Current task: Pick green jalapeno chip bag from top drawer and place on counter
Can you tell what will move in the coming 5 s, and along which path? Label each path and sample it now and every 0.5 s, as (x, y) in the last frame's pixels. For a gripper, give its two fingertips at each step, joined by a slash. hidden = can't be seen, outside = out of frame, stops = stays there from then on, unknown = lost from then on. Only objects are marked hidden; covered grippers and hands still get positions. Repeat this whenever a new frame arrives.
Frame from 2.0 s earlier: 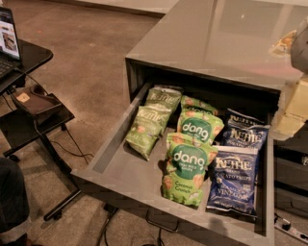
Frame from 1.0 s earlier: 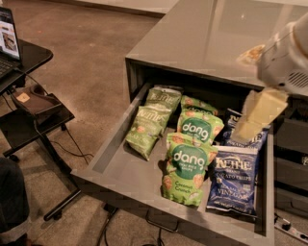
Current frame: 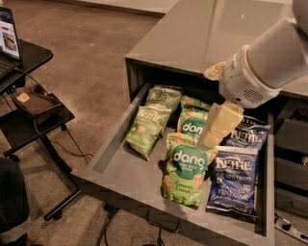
robot gripper: (205, 148)/(205, 74) (171, 150)/(178, 82) (156, 149)/(169, 82) (151, 147)/(167, 83) (141, 147)/(160, 90) (133, 145)/(155, 94) (130, 136)/(156, 91) (135, 129)/(160, 88) (138, 128)/(162, 89) (140, 130)/(163, 92) (140, 132)/(163, 94)

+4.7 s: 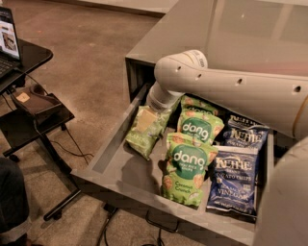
green jalapeno chip bag: (147, 131) (147, 131) (147, 131) (146, 131) (146, 132) (146, 130) (145, 127) (144, 121) (144, 111) stops
green jalapeno chip bag: (160, 108) (160, 108) (160, 108) (160, 108) (160, 109) (160, 109) (162, 109) (163, 106) (165, 100) stops
robot gripper: (140, 131)/(163, 92) (140, 132)/(163, 94) (142, 134)/(164, 98) (144, 137)/(164, 102) (145, 140)/(165, 107) (146, 139)/(160, 118) (148, 135)/(157, 124) (151, 130)/(157, 123) (154, 121)/(158, 115) stops

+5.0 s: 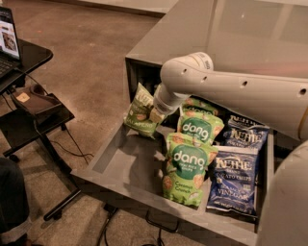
green jalapeno chip bag: (143, 111) (147, 118) (149, 125) (150, 131) stops
green jalapeno chip bag: (165, 100) (167, 108) (166, 113) stops
robot gripper: (153, 121)/(158, 115) (152, 124)/(164, 107) (152, 125)/(166, 106) (154, 123)/(163, 110) (155, 120)/(160, 114) (155, 120)/(160, 114) (154, 121)/(160, 113) (150, 129)/(169, 100) (151, 131)/(171, 101) (153, 134)/(172, 105) (155, 133)/(168, 113)

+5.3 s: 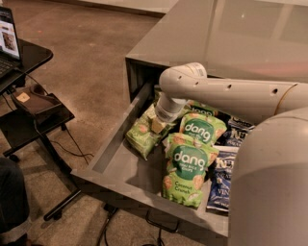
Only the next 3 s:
green jalapeno chip bag: (150, 131) (151, 128) (154, 123) (156, 115) (168, 109) (186, 104) (206, 101)
robot gripper: (156, 132)/(164, 119) (159, 126)/(162, 121) (161, 121)/(164, 115) (165, 113)/(168, 107) (180, 108)/(183, 102) (201, 104)/(203, 98) (221, 103)/(223, 97)

